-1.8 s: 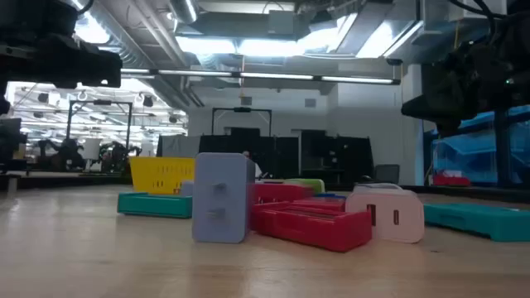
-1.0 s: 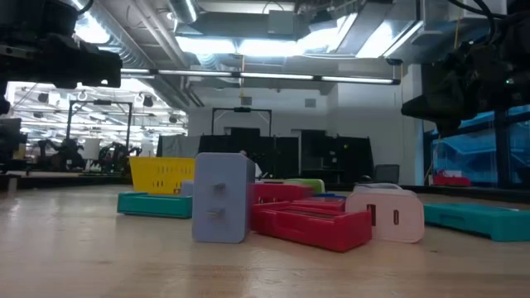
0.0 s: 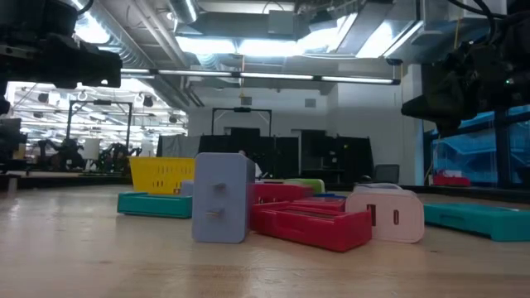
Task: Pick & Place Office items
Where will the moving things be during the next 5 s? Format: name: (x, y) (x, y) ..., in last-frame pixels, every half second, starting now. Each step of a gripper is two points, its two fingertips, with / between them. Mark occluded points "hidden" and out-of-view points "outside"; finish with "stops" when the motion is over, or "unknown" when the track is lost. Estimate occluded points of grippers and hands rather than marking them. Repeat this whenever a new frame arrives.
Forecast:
robot's left gripper: (121, 66)/(121, 66) (128, 67)/(128, 67) outside outside outside outside outside outside (224, 28)/(214, 34) (213, 9)/(198, 7) outside
robot's right gripper: (401, 106)/(399, 111) (397, 72)/(395, 79) outside outside outside outside outside outside/(384, 7) (435, 70)/(414, 87) (421, 130)/(385, 129) (403, 136)/(362, 133)

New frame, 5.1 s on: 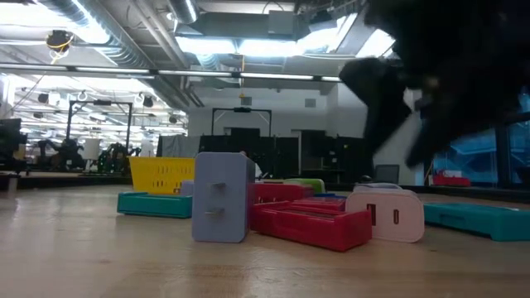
white charger: (378, 195) (378, 195) (372, 188) (364, 181) (355, 173) (279, 119) (220, 94) (204, 124) (201, 147) hidden hidden
robot's right gripper: (407, 169)/(364, 159) (390, 197)/(354, 182) (388, 198)/(354, 184) (394, 227)/(366, 213) (353, 189)/(336, 180) (227, 75)/(228, 72) (206, 82)/(210, 82) (180, 129)/(186, 128) (186, 131)/(195, 131) (192, 151)/(196, 151) (205, 137)/(206, 141)

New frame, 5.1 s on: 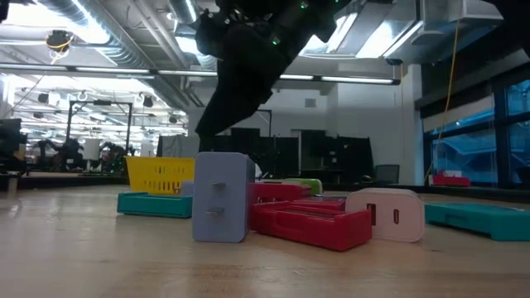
lavender charger: (195, 190) (195, 190) (196, 179) (200, 187) (199, 164) (210, 113) (204, 123) (204, 127) hidden hidden hidden
robot's right gripper: (199, 132)/(202, 137) (196, 158)/(205, 161) (202, 192)/(211, 187) (202, 200)/(211, 195) (196, 160)/(204, 158) (192, 112)/(202, 113) (189, 125)/(198, 129) (189, 127)/(199, 133) (210, 137)/(218, 141) (254, 154)/(243, 149) (248, 159)/(227, 151)

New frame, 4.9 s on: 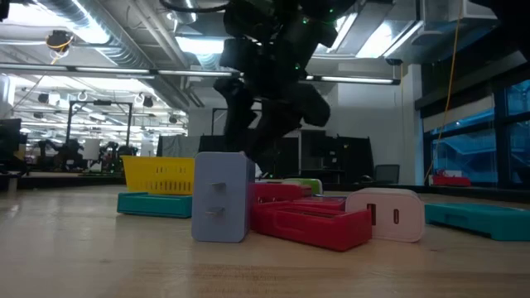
light grey charger: (268, 188) (268, 188) (267, 188) (267, 188) hidden hidden hidden hidden (193, 95) (191, 115) (188, 141)
robot's right gripper: (246, 158)/(225, 148) (257, 187)/(236, 179) (250, 186)/(233, 175) (245, 183)/(229, 173) (241, 183)/(223, 173) (239, 195)/(225, 182) (240, 196)/(228, 186) (236, 194)/(232, 191) (171, 102)/(172, 100) (184, 116)/(186, 116) (180, 127)/(183, 127)

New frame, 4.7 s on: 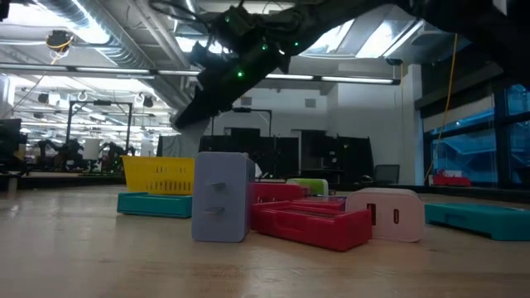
light grey charger: (190, 127) (186, 149) (182, 171) stops
green charger: (307, 188) (307, 188) (307, 188) (307, 188) (307, 188) (307, 188) (307, 188) (307, 188) (292, 176) (235, 118) (210, 122)
robot's right gripper: (179, 124)/(182, 124) (182, 128)/(185, 128) (253, 134)/(249, 137) (289, 136)/(282, 137) (335, 88)/(324, 96) (313, 151)/(300, 152) (321, 176)/(302, 175) (312, 195)/(296, 193) (301, 190)/(293, 189) (228, 104)/(229, 104) (196, 126)/(198, 128)

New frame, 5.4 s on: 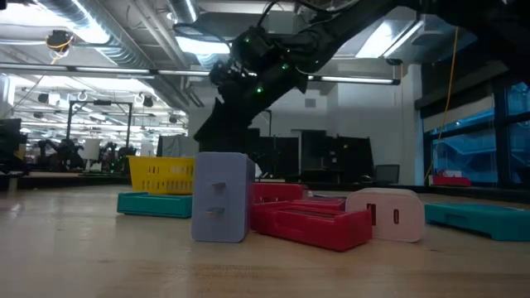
cream charger: hidden hidden hidden hidden hidden (196, 166) (177, 118) (180, 120) (182, 121) hidden hidden
teal plastic case: (158, 204) (158, 204) (158, 204) (158, 204) (152, 204) (147, 204) stops
robot's right gripper: (196, 139)/(200, 141) (193, 127)/(191, 141) (232, 157)/(224, 159) (248, 180)/(234, 177) (229, 196)/(217, 190) (217, 189)/(208, 182) (184, 126)/(186, 121) (184, 110)/(187, 113) (184, 121)/(188, 120) (179, 133)/(182, 130) (199, 137)/(205, 130)

